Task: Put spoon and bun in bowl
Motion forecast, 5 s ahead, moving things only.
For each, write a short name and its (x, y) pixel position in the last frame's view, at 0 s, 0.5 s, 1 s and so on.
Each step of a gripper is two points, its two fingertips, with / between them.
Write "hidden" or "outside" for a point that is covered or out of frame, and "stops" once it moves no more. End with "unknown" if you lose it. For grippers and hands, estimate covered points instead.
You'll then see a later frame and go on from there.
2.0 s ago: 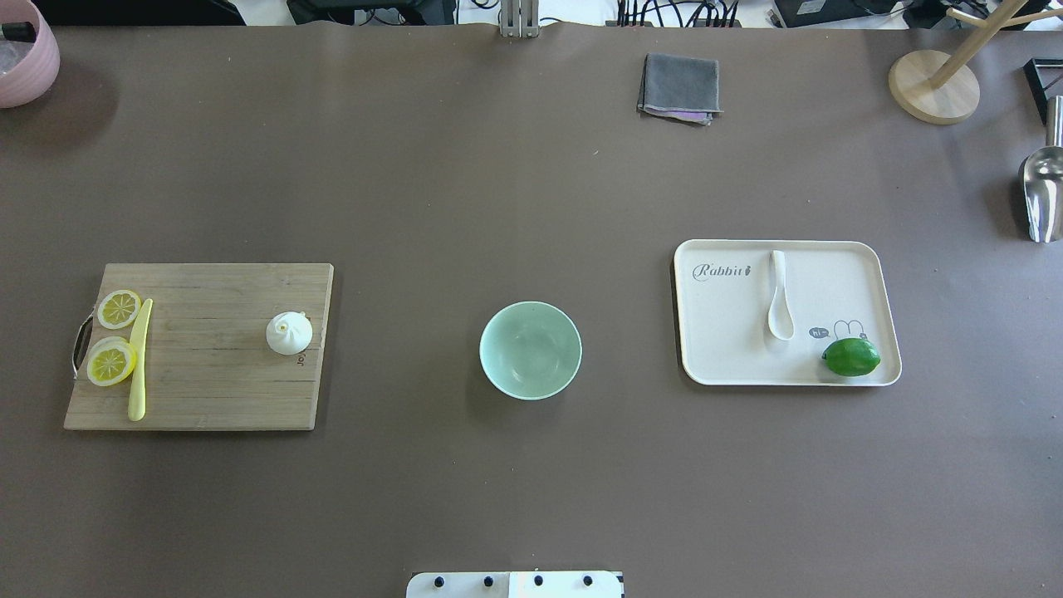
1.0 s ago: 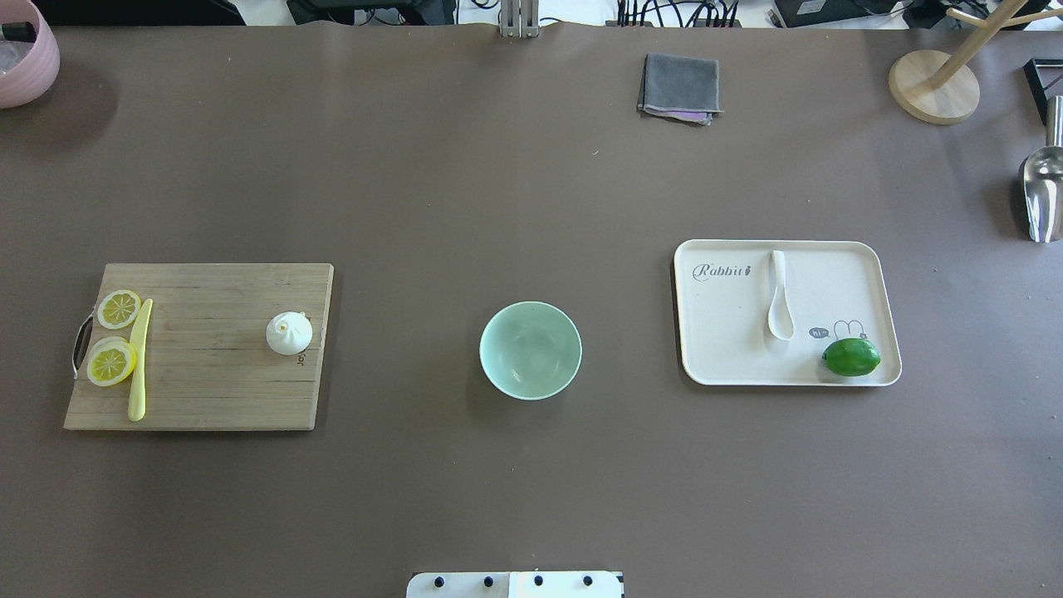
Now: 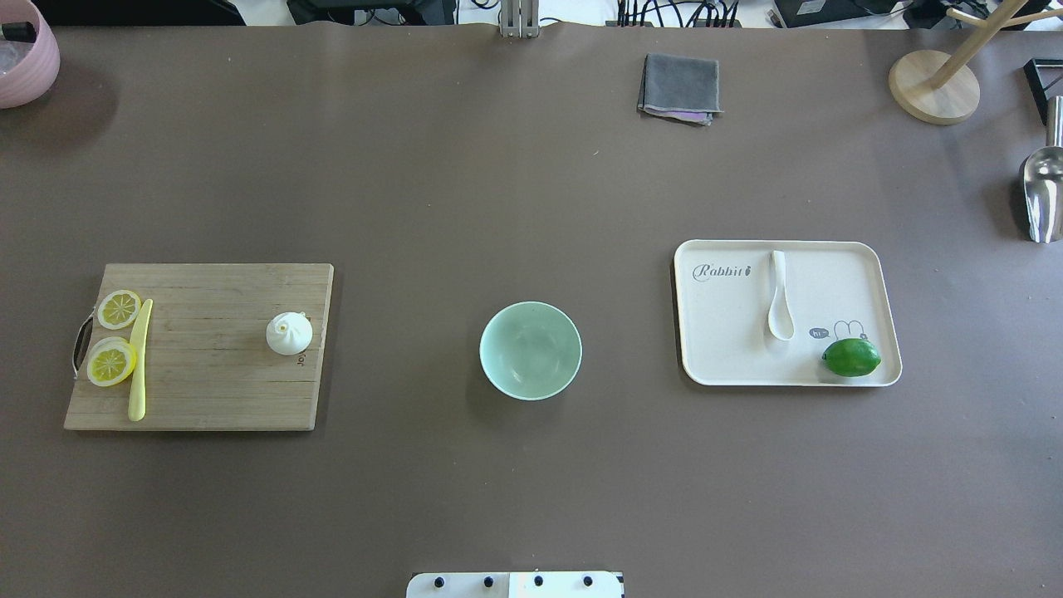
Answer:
white ceramic spoon: (781, 299) (781, 299) (781, 299) (781, 299) (781, 299) (781, 299) (781, 299) (790, 301) (788, 293) (780, 278) (762, 268)
robot's left gripper: outside outside outside/(42, 140) (65, 143)/(125, 149) (97, 150)/(157, 155) (119, 156)/(178, 161) (121, 155)/(180, 161) (121, 154)/(181, 160) (122, 154)/(181, 160) (125, 155)/(183, 161) (174, 197)/(230, 205)
robot's right gripper: outside outside (993, 199)/(1055, 189) (883, 215)/(945, 219) (799, 252)/(861, 257) (770, 273)/(830, 275) (764, 287)/(820, 288) (777, 293)/(804, 293) (780, 293)/(799, 293) (775, 272)/(779, 272) (749, 249)/(754, 250)

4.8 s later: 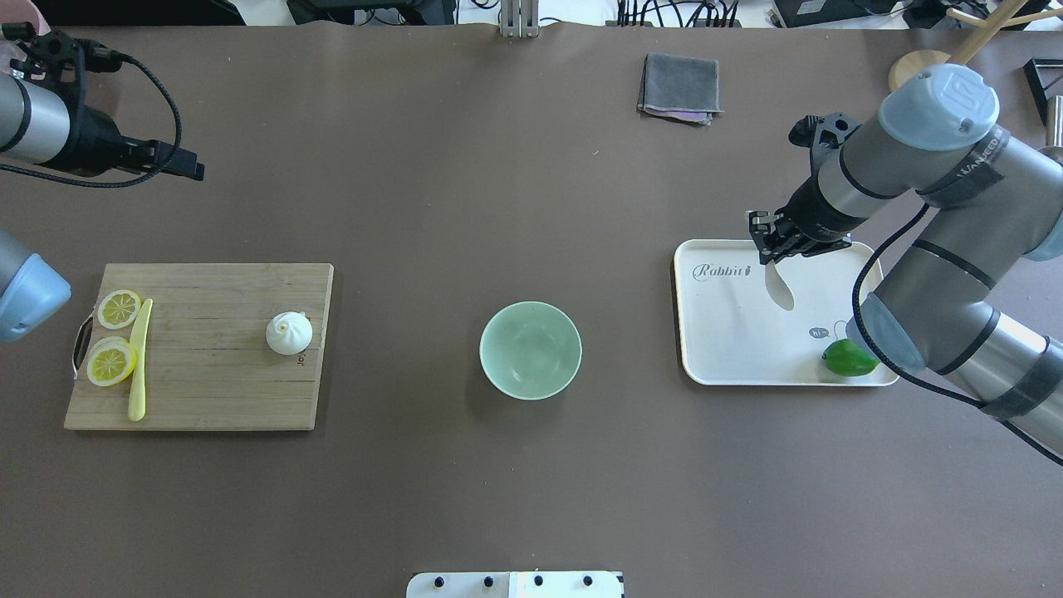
white ceramic spoon: (776, 271) (748, 266) (713, 267) (660, 284) (632, 294) (626, 297) (590, 310) (548, 326) (540, 330) (534, 336) (533, 337)
white steamed bun: (289, 334) (289, 334) (289, 334) (289, 334) (294, 331) (304, 326) (310, 306) (315, 281) (316, 276) (342, 265) (450, 280)
robot's left gripper: (143, 168)/(201, 174) (185, 241)/(240, 252) (224, 301)/(278, 317) (246, 320)/(299, 336) (281, 323)/(312, 329) (304, 315)/(309, 316) (312, 287)/(317, 288) (310, 269)/(314, 269) (312, 267)/(316, 267) (352, 251)/(356, 251) (444, 269)/(448, 268)
robot's right gripper: (764, 258)/(768, 259) (737, 246)/(742, 247) (688, 254)/(692, 255) (642, 268)/(647, 269) (625, 277)/(629, 278) (616, 280)/(620, 281) (586, 294)/(590, 295) (539, 315)/(544, 315) (533, 317)/(548, 319) (545, 265)/(606, 278) (668, 226)/(735, 231)

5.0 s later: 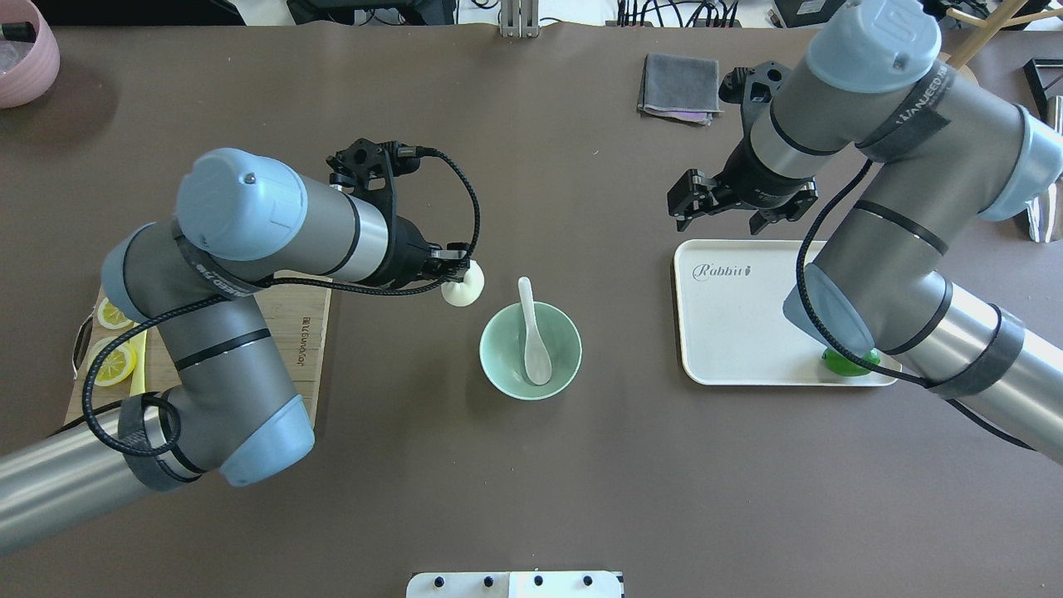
white steamed bun: (462, 282) (514, 313) (524, 339) (525, 359) stops
robot's left gripper: (452, 271)/(457, 271) (513, 307)/(518, 307) (522, 335)/(527, 335) (485, 313)/(536, 312) (357, 200)/(420, 212) (184, 124)/(250, 140) outside/(64, 126) outside outside stops
robot's right gripper: (676, 225)/(743, 229) (723, 218)/(789, 216) (724, 218)/(790, 217) (729, 211)/(795, 211) (823, 181)/(888, 174) (930, 163)/(996, 152) (1037, 162)/outside outside outside outside outside

